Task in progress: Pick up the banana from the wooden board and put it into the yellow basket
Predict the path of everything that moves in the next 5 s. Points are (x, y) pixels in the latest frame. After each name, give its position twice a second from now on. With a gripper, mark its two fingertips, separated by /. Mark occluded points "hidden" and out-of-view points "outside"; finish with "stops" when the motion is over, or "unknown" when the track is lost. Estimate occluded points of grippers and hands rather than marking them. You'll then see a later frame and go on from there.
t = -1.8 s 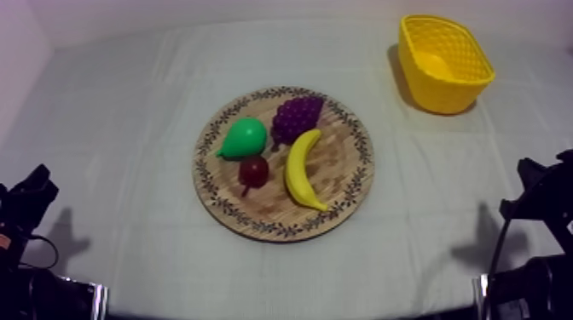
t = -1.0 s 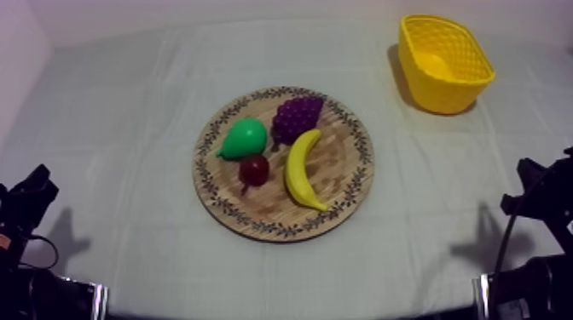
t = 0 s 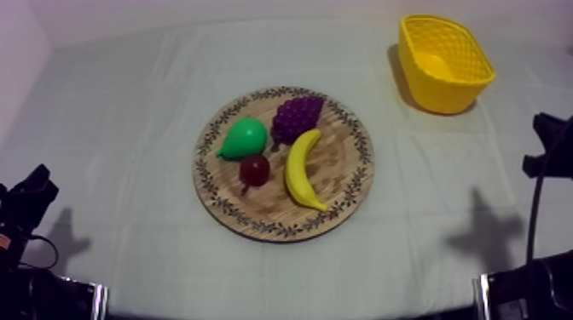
robot's right gripper: (537, 118)/(538, 118) (507, 63)/(507, 62) (431, 60)/(432, 60) (367, 102)/(368, 101) (331, 115)/(332, 114) (335, 119)/(341, 117) (326, 123)/(338, 122) (321, 121)/(345, 119) (289, 126)/(365, 114) (290, 134)/(358, 121) (281, 161)/(342, 144)

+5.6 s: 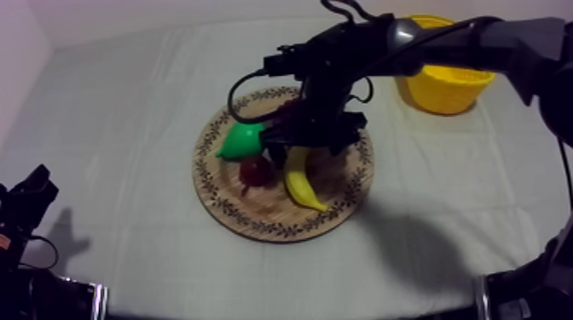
yellow banana: (300, 171) (311, 164) (322, 158) (356, 98) (400, 38) (438, 36) (443, 51) (439, 62) (438, 66) stops
purple grape bunch: (296, 119) (291, 115) stops
robot's right gripper: (278, 165)/(332, 147) (284, 167)/(321, 151) (297, 164)/(313, 156) (319, 77)/(336, 74) (383, 26)/(399, 27) (433, 20)/(446, 23) (431, 37)/(444, 39) (425, 51)/(442, 54) (430, 50)/(442, 52) (465, 39)/(466, 39) (520, 57)/(521, 57)

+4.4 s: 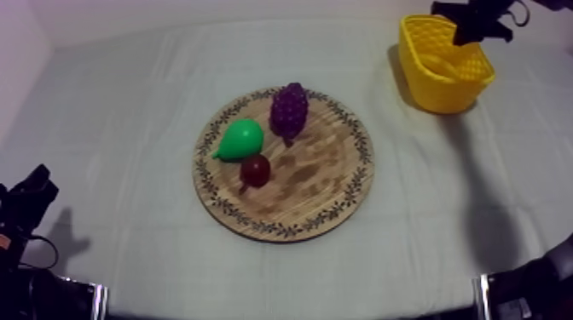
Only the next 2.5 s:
robot's right gripper: (453, 42)/(454, 42) (514, 46)/(515, 46) (532, 116)/(532, 116) (525, 167)/(526, 167) (523, 162)/(523, 162) unknown

